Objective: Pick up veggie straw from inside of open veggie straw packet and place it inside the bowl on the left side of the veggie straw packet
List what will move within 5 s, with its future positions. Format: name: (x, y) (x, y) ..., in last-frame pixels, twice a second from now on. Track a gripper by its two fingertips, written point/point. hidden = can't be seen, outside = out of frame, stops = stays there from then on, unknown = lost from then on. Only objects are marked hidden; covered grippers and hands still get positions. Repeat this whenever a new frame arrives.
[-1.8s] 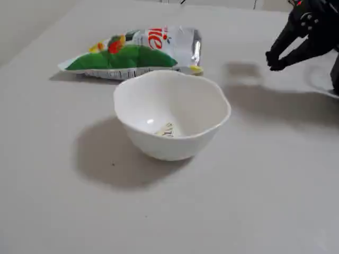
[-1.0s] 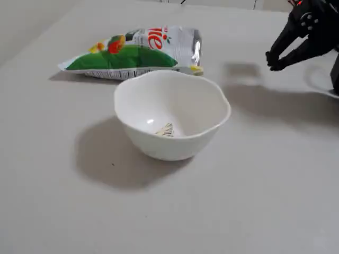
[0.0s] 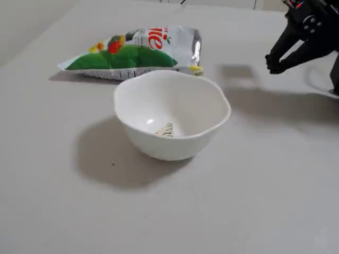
yellow veggie straw: (193, 67) (193, 67) (193, 67) (193, 67) (194, 68) (199, 62) (205, 54) (205, 52) (197, 58) (188, 68) (177, 94)
black robot gripper: (268, 67)/(271, 72) (258, 62)/(261, 65) (217, 41)/(218, 46) (201, 46)/(203, 50) (192, 57)/(195, 61) (194, 56)/(198, 60) (199, 51)/(203, 56) (199, 51)/(203, 56) (192, 57)/(196, 63) (190, 59)/(194, 65) (207, 41)/(212, 46)

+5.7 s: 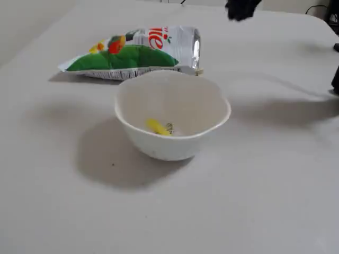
black robot gripper: (230, 16)/(238, 20) outside outside outside (266, 58)/(269, 64) stops

